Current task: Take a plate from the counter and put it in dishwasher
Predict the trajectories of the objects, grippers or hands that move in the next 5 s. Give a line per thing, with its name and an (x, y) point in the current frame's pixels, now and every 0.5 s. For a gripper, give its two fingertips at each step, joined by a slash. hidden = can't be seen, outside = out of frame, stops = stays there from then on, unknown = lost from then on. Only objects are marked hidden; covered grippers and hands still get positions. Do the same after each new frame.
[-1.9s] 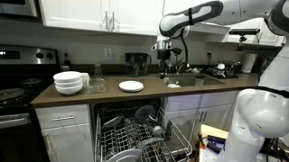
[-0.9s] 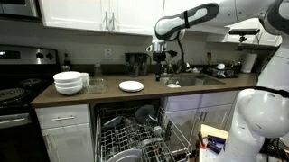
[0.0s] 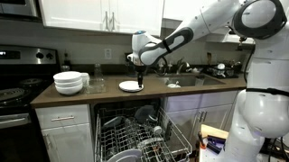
gripper: (141, 79)/(140, 87) (138, 79)/(138, 87) (139, 75)/(138, 84) (130, 74)/(129, 84) (130, 74)/(128, 84) (131, 76)/(130, 86) (130, 79)/(129, 89) (130, 82)/(129, 91) (130, 83)/(129, 90) (128, 81)/(128, 89) (128, 84)/(127, 88)

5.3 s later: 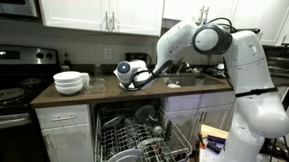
gripper: (127, 86)/(127, 88) (127, 84)/(126, 89) (128, 82)/(127, 89) (128, 80)/(127, 90) stops

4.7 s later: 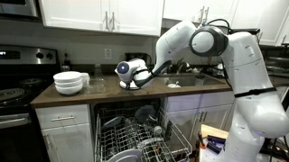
white plate: (131, 83) (131, 82) (131, 81) (129, 82) (127, 82) (127, 82) (127, 81) (127, 80) (124, 79) (122, 80) (121, 82)
gripper: (129, 79)/(129, 87) (130, 82)/(130, 86) (129, 84)/(129, 85) (127, 85)/(127, 85) (124, 86)/(124, 86) (125, 85)/(125, 88) (127, 84)/(127, 87) (127, 83)/(126, 83) (125, 82)/(125, 82) stops

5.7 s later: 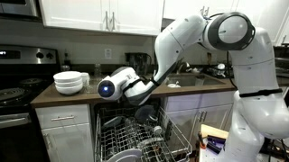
white plate: (119, 85) (119, 87) (116, 96) (114, 104) (113, 107) (115, 110) (118, 114) (118, 123) (118, 134) (120, 137) (123, 137)
gripper: (121, 92)/(121, 93) (122, 94)/(122, 95) (122, 101)/(122, 101) (122, 105)/(122, 106) (117, 113)/(117, 114) (119, 114)/(119, 115) (120, 110)/(120, 111) (118, 123)/(118, 124) (119, 132)/(119, 133) (121, 133)/(121, 133) (122, 135)/(122, 136)

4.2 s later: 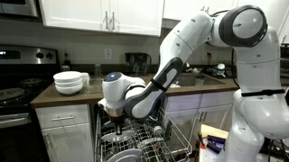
white plate: (119, 136) (121, 138) (125, 137) (127, 136) (124, 138) (123, 142) (125, 147) (124, 148) (124, 151) (123, 154) (123, 156)
gripper: (119, 133)/(120, 134) (121, 134)/(122, 135) (124, 134)/(124, 135) (128, 132)/(128, 132) (125, 132)/(125, 132) (125, 134)/(125, 135) (127, 139)/(127, 139) (126, 139)/(126, 140) (125, 142)/(126, 143) (125, 145)/(126, 145) (125, 146)/(125, 146)

